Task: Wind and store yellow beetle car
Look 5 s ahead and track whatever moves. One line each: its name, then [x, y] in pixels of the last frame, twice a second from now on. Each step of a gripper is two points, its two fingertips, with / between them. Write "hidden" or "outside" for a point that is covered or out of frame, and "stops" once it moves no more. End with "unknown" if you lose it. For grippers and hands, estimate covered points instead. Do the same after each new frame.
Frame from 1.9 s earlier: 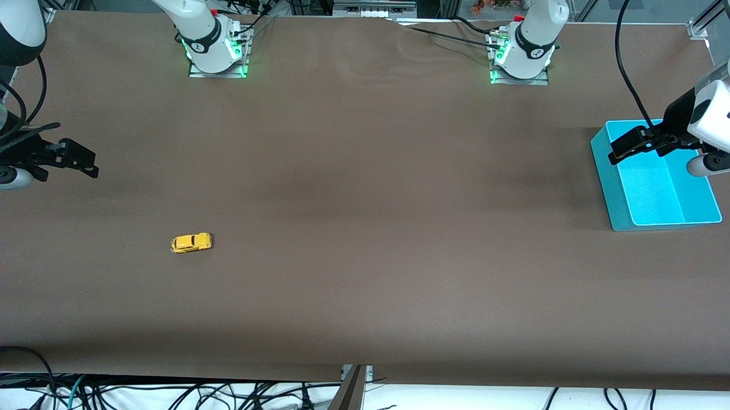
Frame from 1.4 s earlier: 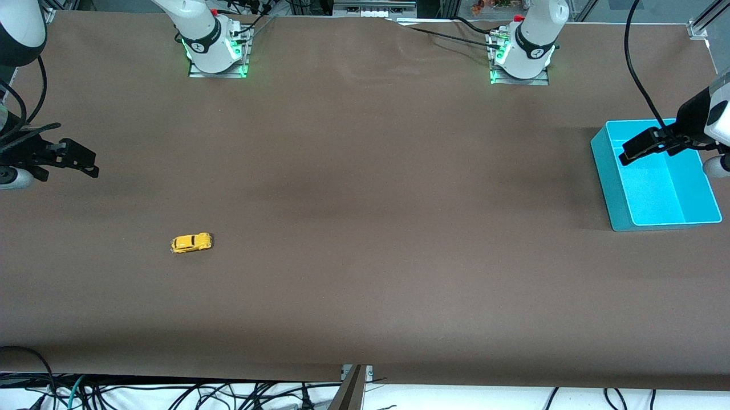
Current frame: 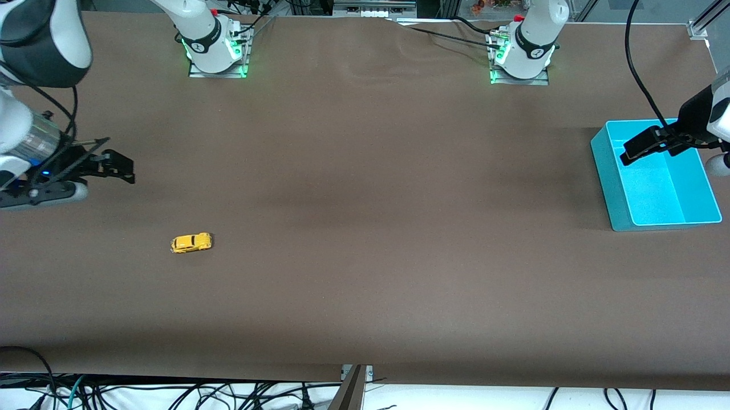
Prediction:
yellow beetle toy car: [192, 243] [192, 243] [192, 243] [192, 243] [192, 243] [192, 243] [192, 243] [198, 243] [207, 243] [196, 243] [174, 244]
robot's right gripper: [87, 186]/[131, 180] [121, 200]/[159, 185] [147, 226]/[170, 198] [163, 249]/[175, 218] [174, 253]/[180, 222] [180, 254]/[182, 225] [184, 252]/[184, 232] [189, 249]/[190, 236] [208, 248]/[209, 235] [183, 249]/[185, 237] [144, 252]/[146, 239]

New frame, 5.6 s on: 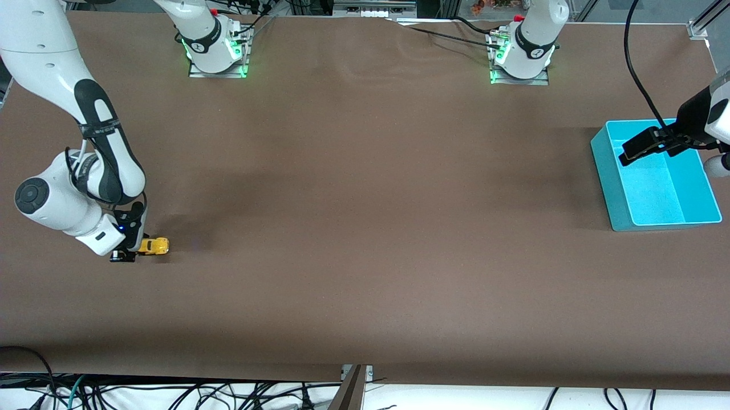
yellow beetle toy car: [149, 246] [240, 241] [376, 235] [486, 229] [558, 224] [591, 222] stops
robot's left gripper: [623, 161]/[666, 152] [623, 161]/[666, 152] [623, 161]/[665, 152] [612, 164]/[655, 156] [601, 170]/[643, 162] [598, 176]/[633, 158] [615, 182]/[642, 155] [599, 205]/[610, 174] [598, 222]/[600, 192] [597, 225]/[595, 196] [603, 230]/[597, 202]
robot's right gripper: [142, 254]/[146, 238] [130, 271]/[135, 240] [110, 274]/[123, 239] [92, 244]/[127, 218] [89, 215]/[129, 202] [96, 209]/[137, 199] [58, 202]/[106, 193] [54, 181]/[102, 174] [55, 167]/[102, 166] stops

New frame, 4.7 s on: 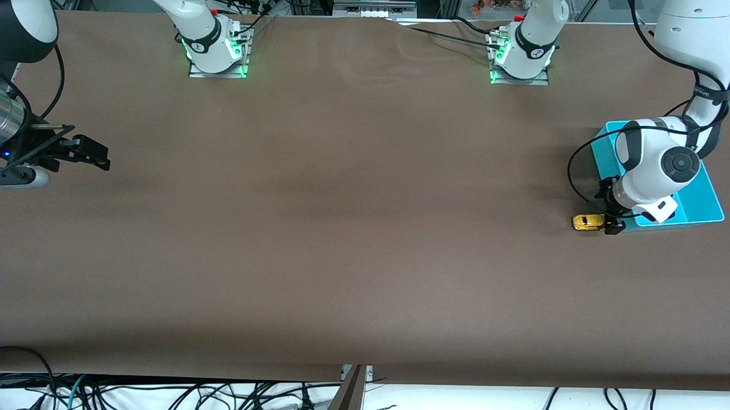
yellow beetle toy car: [591, 222] [591, 222] [591, 222] [612, 204] [635, 185] [654, 167] [634, 156] [629, 150] stops
robot's left gripper: [600, 227]/[597, 199] [600, 232]/[594, 204] [595, 229]/[592, 214] [602, 214]/[598, 200] [642, 180]/[639, 164] [658, 174]/[654, 160] [635, 164]/[632, 151] [631, 161]/[627, 144] [661, 176]/[656, 146] [640, 190]/[645, 154] [623, 166]/[644, 137]

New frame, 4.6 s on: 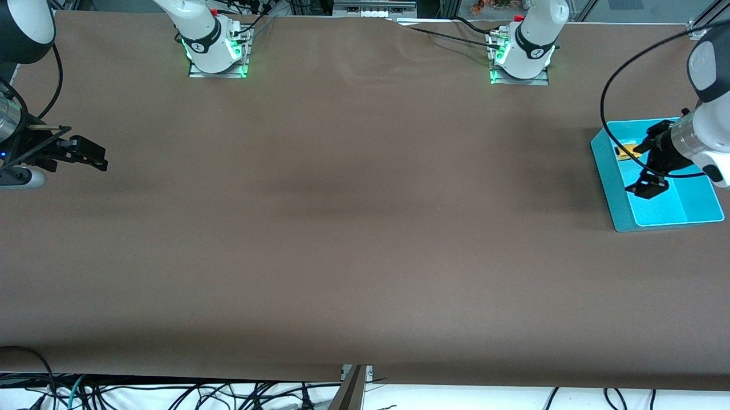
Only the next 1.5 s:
robot's left gripper: [630, 189]/[636, 153] [625, 166]/[648, 139] [605, 163]/[643, 149] [615, 138]/[658, 129]

